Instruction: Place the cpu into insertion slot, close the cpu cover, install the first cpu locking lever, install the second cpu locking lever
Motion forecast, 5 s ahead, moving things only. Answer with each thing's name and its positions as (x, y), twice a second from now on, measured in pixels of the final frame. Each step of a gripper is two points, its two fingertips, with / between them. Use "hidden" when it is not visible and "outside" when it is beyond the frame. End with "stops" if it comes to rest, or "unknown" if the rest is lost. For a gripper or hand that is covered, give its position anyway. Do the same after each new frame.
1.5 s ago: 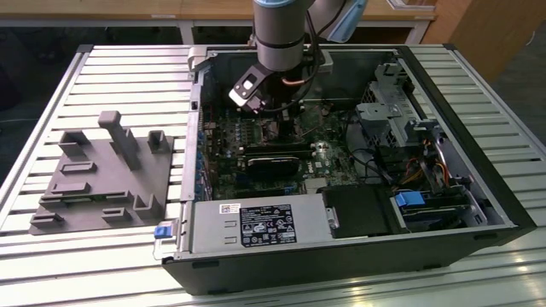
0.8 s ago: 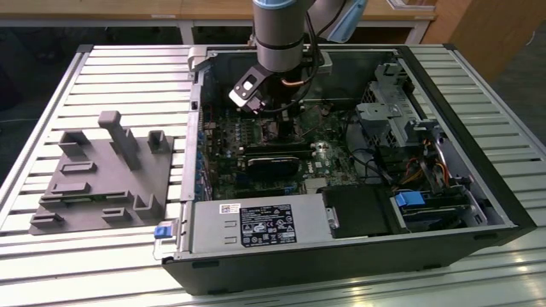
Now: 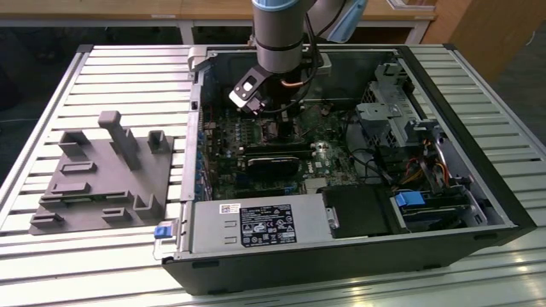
gripper: (282, 144)/(280, 129) (282, 144)/(280, 129) (283, 145)/(279, 128) (282, 145)/(279, 127) (282, 144)/(279, 127) (282, 143)/(279, 126) (282, 141)/(279, 123) (281, 138)/(279, 125) (281, 135)/(280, 130) stops

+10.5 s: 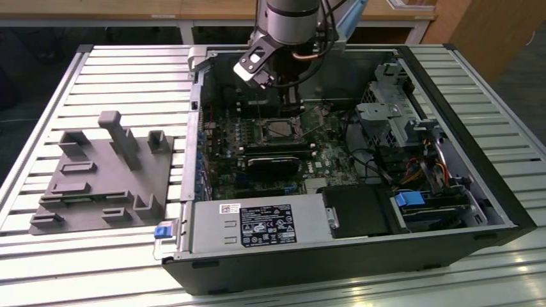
gripper: (285, 122)/(285, 122) (287, 118)/(287, 118) (292, 118)/(292, 118) (295, 118)/(295, 118) (295, 118)/(295, 118) (296, 118)/(295, 117) (296, 118)/(296, 117) (297, 117)/(297, 117) (299, 117)/(299, 117) stops

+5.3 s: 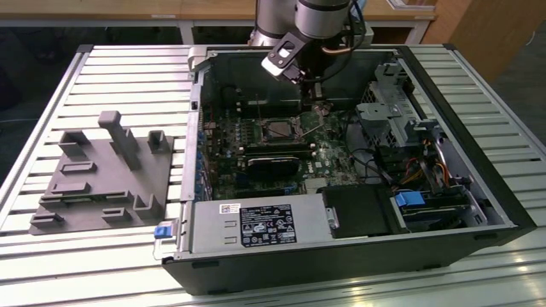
gripper: (305, 116)/(304, 116) (307, 116)/(307, 116) (311, 116)/(310, 116) (313, 117)/(313, 116) (314, 117)/(314, 117) (316, 117)/(316, 117) (318, 117)/(318, 117) (319, 117)/(319, 117) (321, 117)/(321, 117) stops

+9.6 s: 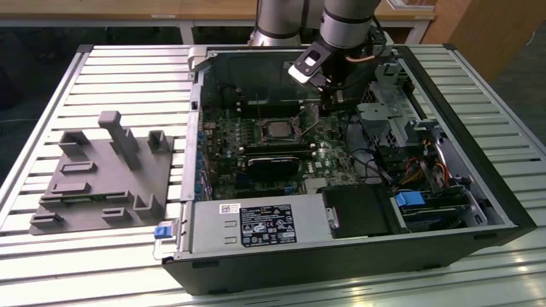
gripper: (323, 119)/(323, 119) (321, 119)/(321, 119) (320, 119)/(320, 119) (318, 119)/(318, 119) (317, 119)/(317, 119) (315, 120)/(315, 119) (314, 120)/(314, 119) (313, 120)/(313, 120) (312, 120)/(312, 120) stops

